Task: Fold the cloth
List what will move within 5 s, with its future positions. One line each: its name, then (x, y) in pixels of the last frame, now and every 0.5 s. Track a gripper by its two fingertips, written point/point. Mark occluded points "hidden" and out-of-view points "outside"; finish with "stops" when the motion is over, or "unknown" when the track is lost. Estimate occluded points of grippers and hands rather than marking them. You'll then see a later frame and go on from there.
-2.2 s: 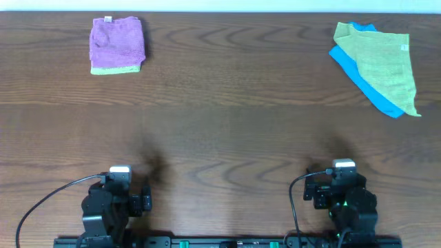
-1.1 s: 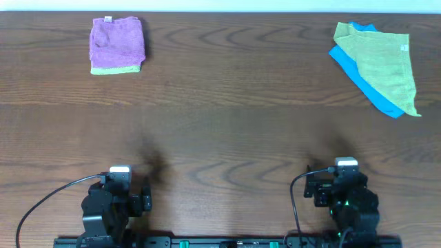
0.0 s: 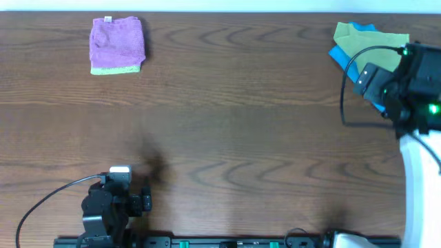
light green cloth: (383, 63) (383, 63) (383, 63) (383, 63) (383, 63) (383, 63) (383, 63) (382, 60) (380, 57) (367, 66) (310, 92)
robot's right gripper: (366, 75)/(405, 92) (366, 72)/(400, 89) (382, 56)/(413, 75) (396, 55)/(422, 76) (396, 57)/(418, 76) (394, 68)/(416, 87) (392, 78)/(406, 90) (394, 89)/(394, 89) (413, 71)/(413, 71) (384, 61)/(384, 61) (329, 70)/(329, 70)

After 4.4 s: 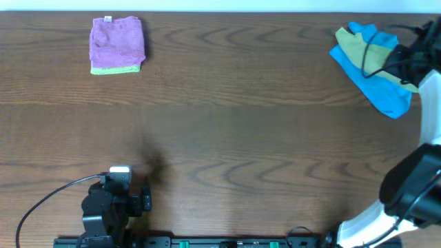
light green cloth: (378, 61) (322, 87) (265, 113) (229, 129) (224, 128) (228, 122) stops
robot's left gripper: (114, 177)/(148, 179) (114, 177)/(148, 179) (114, 177)/(148, 179) (114, 177)/(148, 179) (114, 177)/(148, 179) (114, 177)/(148, 179) (126, 170)/(157, 175) (130, 173)/(160, 170) (154, 148)/(175, 133) (174, 143)/(194, 128) (185, 144)/(205, 128)
robot's right gripper: (393, 63)/(393, 63) (341, 64)/(341, 64) (265, 93)/(265, 93) (212, 116)/(212, 116) (236, 77)/(245, 73) (254, 73)/(289, 65) (263, 95)/(292, 95) (266, 119)/(291, 118) (261, 141)/(282, 141) (253, 141)/(275, 144) (243, 143)/(265, 146)

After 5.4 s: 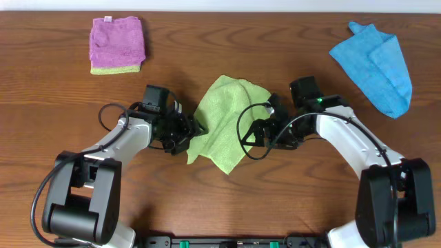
light green cloth: (228, 122) (227, 121) (223, 121) (220, 122) (219, 121) (217, 120) (216, 123) (215, 130) (215, 133) stops
robot's left gripper: (194, 143)/(207, 133) (199, 133)/(199, 133) (180, 125)/(180, 125) (177, 124)/(178, 124) (172, 122)/(172, 122) (172, 122)/(173, 122) (169, 122)/(169, 121) (166, 136)/(167, 135) (167, 150)/(167, 149) stops
robot's right gripper: (243, 142)/(265, 145) (238, 147)/(260, 149) (228, 160)/(252, 161) (221, 158)/(243, 159) (225, 161)/(238, 161) (227, 159)/(240, 159) (235, 161)/(235, 161) (261, 161)/(261, 161) (259, 162)/(274, 163) (254, 170)/(272, 170) (249, 169)/(267, 170)

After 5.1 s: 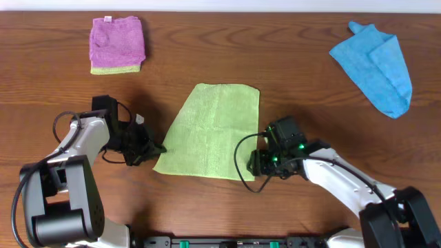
light green cloth: (214, 134) (214, 134) (219, 133) (228, 132) (241, 141) (247, 132) (244, 98) (238, 64) (235, 59) (237, 72) (243, 93)
robot's left gripper: (166, 150)/(166, 150) (166, 150)/(166, 150) (168, 149)/(168, 149) (177, 147)/(178, 147) (204, 163)/(204, 162) (212, 139)/(212, 139) (205, 80)/(205, 80) (189, 47)/(189, 47) (185, 52)/(186, 52) (192, 75)/(192, 75) (197, 95)/(198, 95)
robot's right gripper: (248, 168)/(266, 169) (237, 167)/(254, 167) (251, 174)/(251, 174) (269, 157)/(269, 157) (280, 169)/(280, 169) (279, 144)/(279, 144) (276, 84)/(276, 84) (275, 38)/(275, 38) (277, 45)/(277, 45) (281, 68)/(281, 68) (292, 84)/(292, 84)

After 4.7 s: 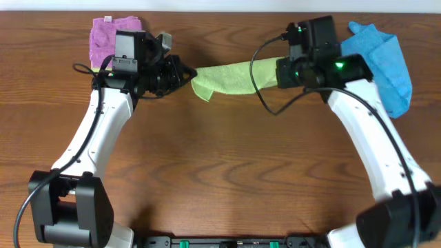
light green cloth: (238, 77) (248, 107) (257, 126) (260, 145) (258, 152) (260, 145) (259, 140) stops
robot's left gripper: (195, 77)/(196, 77) (205, 112)/(205, 112) (211, 132)/(211, 132) (212, 164)/(213, 164) (208, 177)/(208, 177) (215, 160)/(215, 160) (216, 137)/(217, 137) (208, 131)/(211, 130) (204, 139)/(219, 129) (214, 144)/(226, 134) (222, 147)/(233, 137)
robot's right gripper: (285, 71)/(285, 71) (294, 97)/(294, 97) (303, 135)/(303, 135) (303, 166)/(303, 166) (303, 182)/(303, 182) (309, 170)/(309, 170) (307, 148)/(307, 148) (307, 142)/(307, 142) (307, 145)/(307, 145) stops

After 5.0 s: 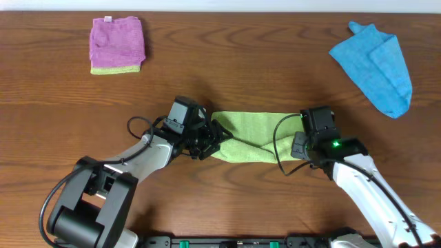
robot's left gripper: (222, 147)/(233, 137) (226, 149)/(238, 140) (231, 151)/(241, 145) (235, 153)/(242, 148) (242, 147)/(243, 147) (232, 133)/(232, 132) (227, 118)/(227, 117) (222, 114)/(222, 114) (220, 116)/(220, 115) (217, 121)/(220, 118) (204, 117)/(216, 108)
robot's right gripper: (306, 146)/(306, 146) (306, 146)/(306, 146) (306, 146)/(306, 146) (305, 146)/(305, 146) (304, 147)/(304, 147) (303, 138)/(303, 138) (303, 128)/(303, 128) (305, 126)/(305, 126) (303, 125)/(303, 125) (299, 124)/(310, 128) (300, 128)/(313, 131)

